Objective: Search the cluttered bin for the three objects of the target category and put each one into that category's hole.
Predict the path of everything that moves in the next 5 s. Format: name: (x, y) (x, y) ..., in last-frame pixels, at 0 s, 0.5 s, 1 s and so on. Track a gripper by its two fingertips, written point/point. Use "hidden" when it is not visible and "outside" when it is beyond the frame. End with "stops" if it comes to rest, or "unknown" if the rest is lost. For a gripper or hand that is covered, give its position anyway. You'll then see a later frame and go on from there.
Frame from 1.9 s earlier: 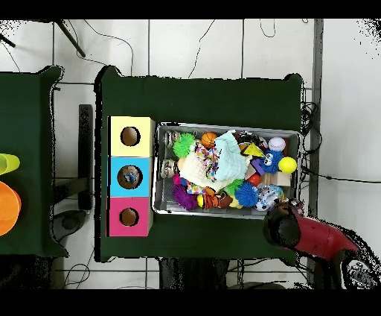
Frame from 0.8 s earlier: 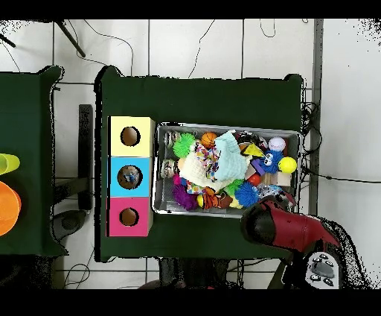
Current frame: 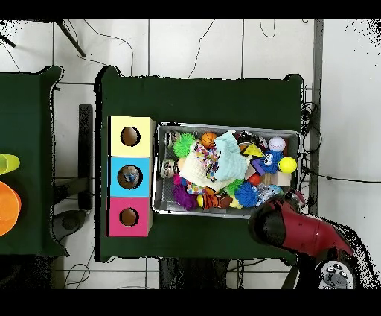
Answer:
gripper: (288, 199)/(298, 193) (276, 190)/(285, 183) (270, 188)/(280, 182) (266, 186)/(275, 180) (258, 186)/(267, 180) (264, 188)/(273, 182) (276, 192)/(285, 187) (275, 186)/(283, 181) (278, 184)/(287, 179) (287, 184)/(297, 180) (280, 182)/(291, 177)

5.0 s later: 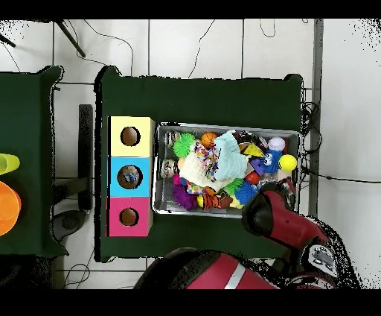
gripper: (281, 182)/(292, 177) (271, 181)/(281, 177) (267, 184)/(276, 180) (267, 182)/(278, 179) (266, 181)/(277, 178) (265, 180)/(276, 177) (264, 182)/(275, 178) (264, 183)/(274, 179) (265, 183)/(275, 179) (267, 183)/(273, 180) (273, 180)/(273, 180)

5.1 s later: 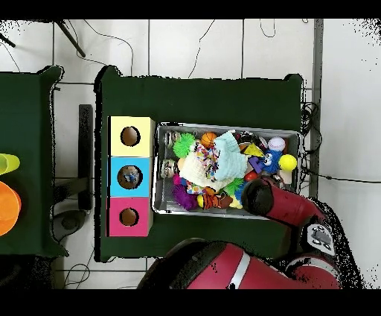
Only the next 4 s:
gripper: (273, 180)/(275, 179) (270, 180)/(280, 175) (268, 178)/(279, 175) stops

